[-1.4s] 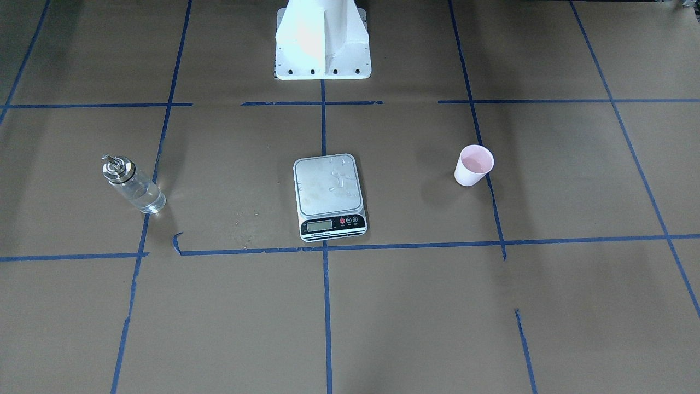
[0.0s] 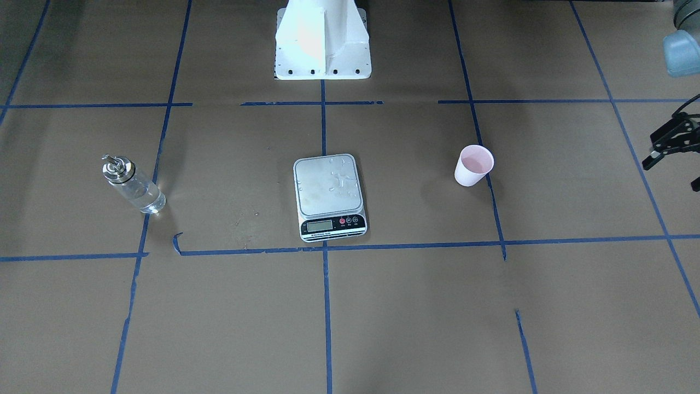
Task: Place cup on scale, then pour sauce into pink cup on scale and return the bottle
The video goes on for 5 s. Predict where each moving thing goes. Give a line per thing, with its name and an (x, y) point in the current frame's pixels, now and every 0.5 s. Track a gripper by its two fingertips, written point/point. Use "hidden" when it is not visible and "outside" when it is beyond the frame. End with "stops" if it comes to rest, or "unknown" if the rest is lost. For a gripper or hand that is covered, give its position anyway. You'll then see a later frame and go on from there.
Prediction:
pink cup: (474, 165) (474, 165) (474, 165) (474, 165) (473, 164) (464, 162) (415, 166) (365, 169) (322, 170) stops
robot's left gripper: (689, 189)/(644, 169) (567, 167)/(532, 163) (521, 159)/(488, 161) (510, 158)/(478, 161) (498, 156)/(470, 159) (483, 160)/(481, 160) (473, 166)/(472, 166) (390, 162)/(389, 163) (330, 161)/(329, 162) (330, 165)/(329, 165) (337, 166)/(336, 166)

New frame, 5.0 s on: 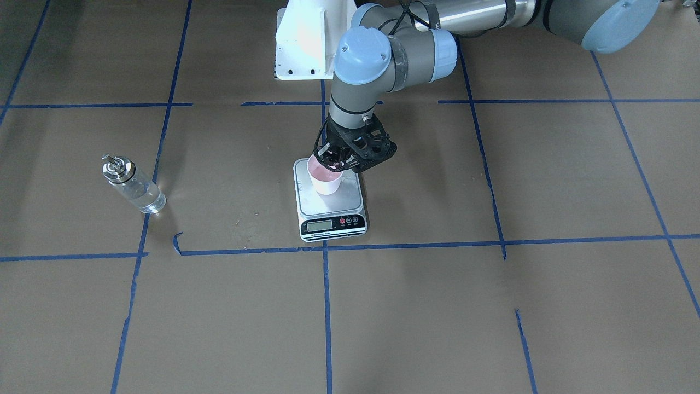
robot's left gripper: (337, 166)/(336, 166) (341, 154)/(322, 161) (359, 135)/(321, 145) (408, 141)/(367, 147) (489, 148)/(445, 150) (548, 159)/(502, 159) (576, 163)/(529, 160) (623, 170)/(576, 162) (663, 176)/(613, 168) stops
robot's right gripper: outside outside outside outside (53, 71)/(9, 74) (105, 92)/(64, 95) (136, 116)/(95, 117) (135, 148)/(93, 147) (150, 163)/(109, 162) (161, 173)/(119, 172) (156, 187)/(113, 185)

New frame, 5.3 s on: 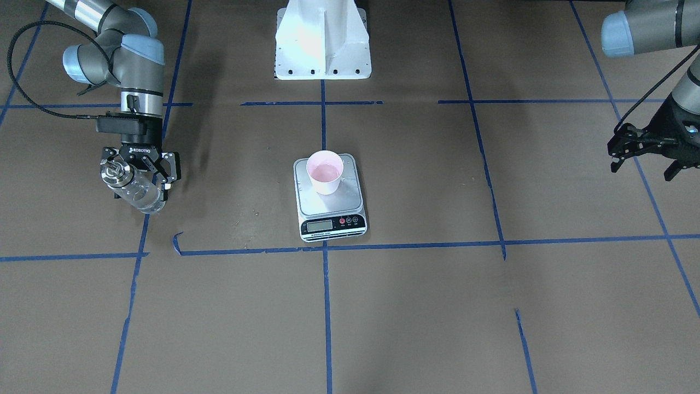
clear bottle with metal spout: (133, 187) (132, 188) (130, 189) (159, 178) (201, 162) (229, 153) (235, 157) (240, 159) stops
robot's left gripper: (664, 179)/(615, 171) (659, 178)/(610, 169) (653, 176)/(605, 166) (669, 176)/(620, 166) outside/(660, 165) outside/(682, 169) outside/(686, 175) outside/(687, 180) stops
robot's right gripper: (162, 199)/(120, 196) (160, 212)/(127, 212) (159, 212)/(129, 215) (173, 195)/(138, 199) (205, 187)/(171, 186) (238, 173)/(216, 164) (235, 175)/(222, 163) (228, 182)/(221, 169) (230, 176)/(234, 162) (226, 173)/(237, 160) (225, 174)/(232, 160)

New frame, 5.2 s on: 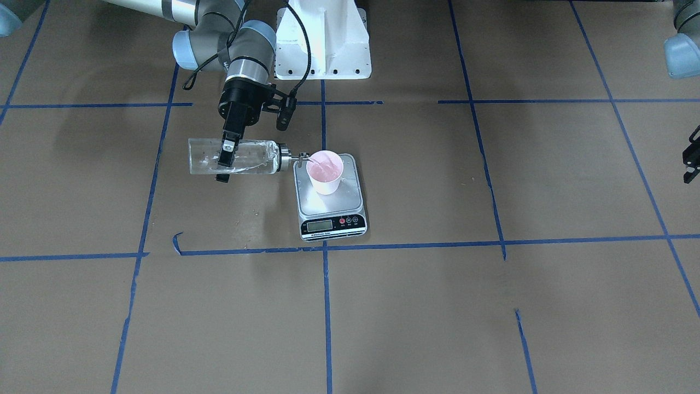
clear bottle with metal spout: (240, 156) (247, 156) (242, 157) (203, 160) (163, 163) (140, 167) (139, 170) (139, 173) (139, 175) stops
robot's right gripper: (223, 178)/(226, 164) (237, 183)/(225, 172) (258, 179)/(234, 174) (248, 183)/(217, 182) (189, 191)/(155, 193) (153, 193)/(122, 194) (140, 198)/(110, 198) (158, 197)/(129, 196) stops

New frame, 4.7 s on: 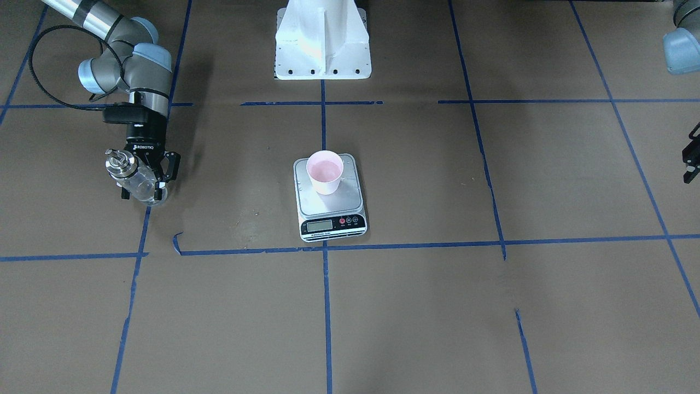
robot's left gripper: outside/(688, 182) outside/(688, 182) outside/(688, 182) outside/(688, 182) outside/(687, 182) outside/(687, 183) outside/(687, 183) outside/(687, 182) outside/(687, 180) outside/(681, 174) outside/(685, 157)
robot's right gripper: (156, 200)/(128, 199) (157, 200)/(125, 199) (163, 196)/(122, 195) (167, 191)/(126, 191) (158, 183)/(117, 184) (160, 170)/(120, 173) (171, 140)/(129, 141) (154, 112)/(110, 110) (86, 106)/(35, 112) outside outside

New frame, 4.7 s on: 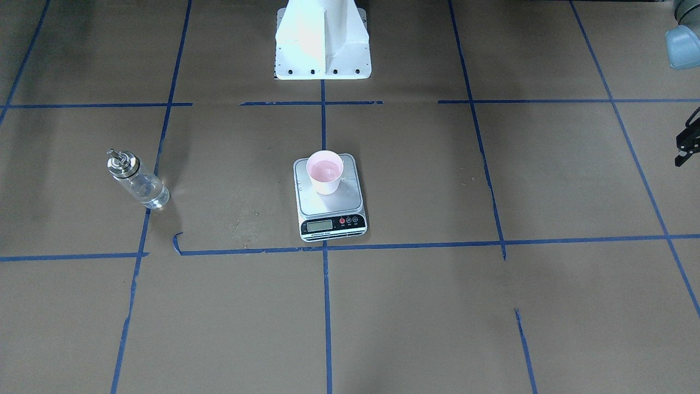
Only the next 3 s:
robot's left gripper: outside/(678, 166) outside outside outside outside stops

